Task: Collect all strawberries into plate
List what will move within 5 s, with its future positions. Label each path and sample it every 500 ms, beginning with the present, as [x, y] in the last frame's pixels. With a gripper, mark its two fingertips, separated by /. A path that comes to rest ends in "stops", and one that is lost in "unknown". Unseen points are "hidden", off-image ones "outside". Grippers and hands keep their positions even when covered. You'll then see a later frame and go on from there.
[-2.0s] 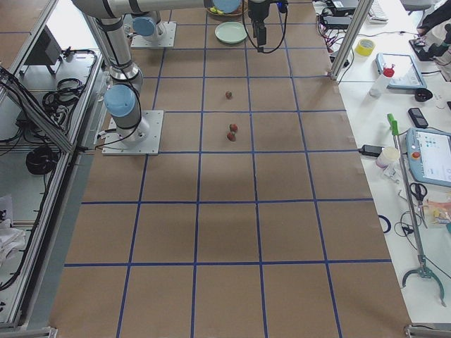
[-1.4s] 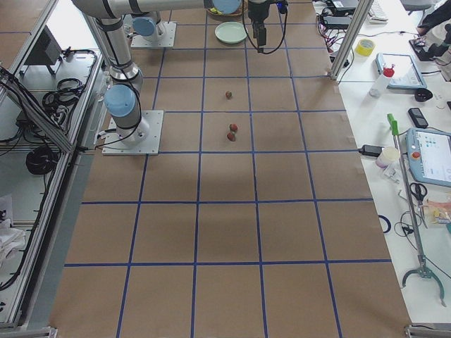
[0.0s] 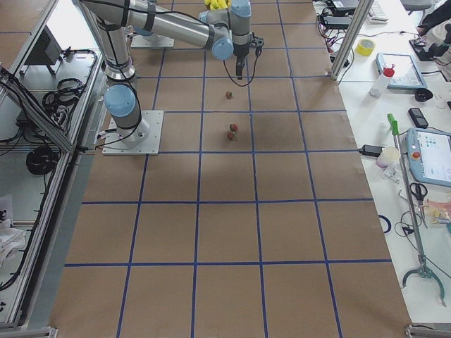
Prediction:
red strawberry: [228, 95] [228, 95] [228, 95] [228, 95] [233, 85] [233, 70] [232, 54] [235, 57] [237, 60] [240, 63] hidden
robot's right gripper: [242, 68]/[239, 81] [231, 85]/[225, 97] [230, 89]/[225, 99] [230, 92]/[227, 98] [234, 86]/[232, 90] [237, 56]/[236, 60] [232, 52]/[231, 56] [228, 56]/[228, 63] [233, 52]/[232, 63] [243, 72]/[241, 84] [236, 105]/[238, 118]

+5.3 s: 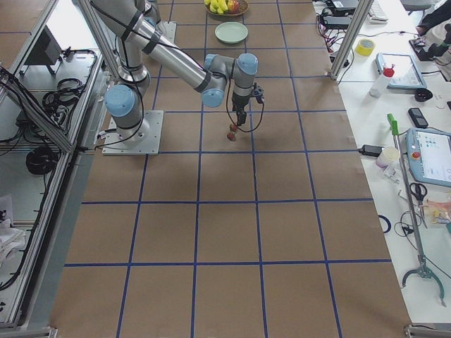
red strawberry: [233, 127] [234, 127] [235, 126] [235, 120] [233, 97] [232, 75] [230, 65] [227, 67] stops
robot's right gripper: [235, 112]/[239, 126] [233, 116]/[237, 129] [231, 119]/[235, 131] [236, 123]/[237, 128] [243, 97]/[243, 102] [236, 65]/[235, 70] [228, 64]/[227, 68] [226, 66]/[224, 71] [233, 62]/[229, 73] [241, 99]/[239, 112] [234, 122]/[232, 136]

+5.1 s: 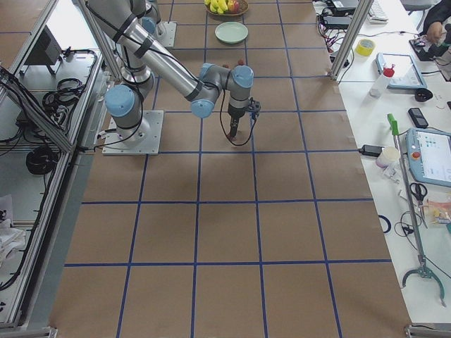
red strawberry: [231, 136] [231, 136] [231, 134] [235, 110] [240, 86] [238, 73] [233, 66] [228, 60] [229, 62] stops
robot's right gripper: [234, 122]/[232, 137] [233, 126]/[231, 139] [232, 131]/[232, 139] [237, 130]/[237, 136] [243, 94]/[243, 99] [240, 58]/[238, 62] [231, 56]/[229, 60] [230, 58]/[228, 62] [231, 52]/[226, 61] [237, 53]/[232, 65] [248, 64]/[246, 78]

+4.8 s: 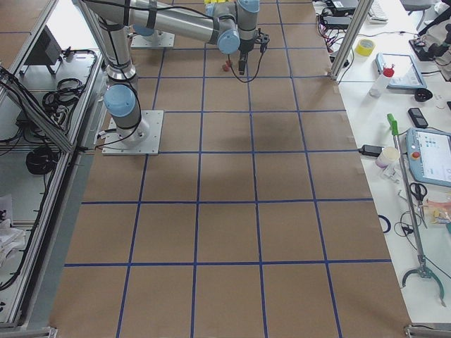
red strawberry: [240, 63] [240, 63] [240, 63] [240, 63] [240, 63] [240, 63] [240, 62] [241, 59] [242, 57] [241, 49] [239, 36]
robot's left gripper: outside outside/[230, 2] [230, 3]/[231, 11] [233, 23]/[234, 31] [240, 39]/[241, 46] [244, 53]/[244, 61] [245, 59]/[245, 66] [243, 66]/[243, 67] [245, 63]/[245, 64] [252, 46]/[252, 47] [251, 28]/[250, 29]
robot's right gripper: [245, 61]/[242, 74] [253, 54]/[252, 69] [256, 46]/[256, 60] [253, 41]/[255, 56] [249, 39]/[251, 54] [246, 28]/[250, 44] [247, 31]/[250, 46] [249, 34]/[252, 50] [247, 43]/[249, 59] [246, 49]/[247, 63] [254, 48]/[258, 61]

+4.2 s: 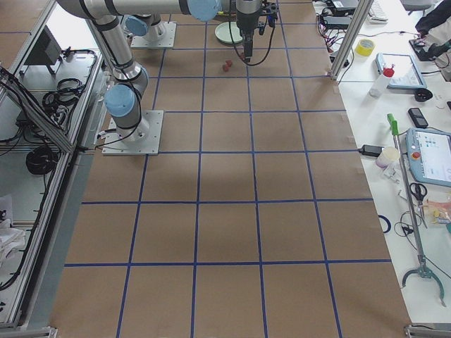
red strawberry: [242, 56] [240, 43] [238, 30] [236, 26] [235, 28] hidden hidden hidden hidden hidden hidden
robot's left gripper: [248, 58]/[248, 59] [254, 36]/[254, 37] [244, 27]/[244, 28] [239, 29]/[239, 30] [241, 24]/[240, 29] [242, 29]/[241, 37] [238, 45]/[238, 52] [232, 53]/[233, 59] [230, 59]/[230, 62] [230, 59]/[231, 63] [233, 56]/[234, 62]
robot's right gripper: [246, 46]/[248, 62] [248, 50]/[251, 63] [256, 47]/[260, 59] [257, 44]/[260, 58] [257, 44]/[259, 57] [256, 43]/[258, 57] stops

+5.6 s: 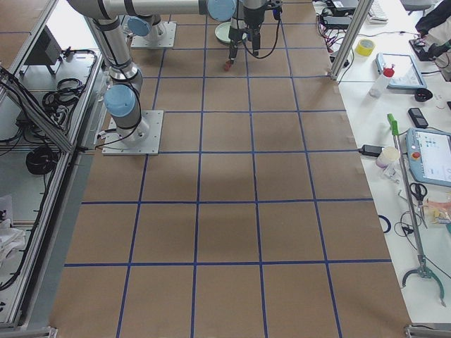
robot's left gripper: [230, 59]/[231, 64] [229, 60]/[230, 64] [228, 60]/[229, 65] [228, 63]/[229, 65] [232, 62]/[232, 62] [235, 60]/[235, 61] [233, 61]/[237, 65] [228, 63]/[235, 69] [225, 68]/[231, 72] [227, 70]/[229, 72] [234, 61]/[237, 64]

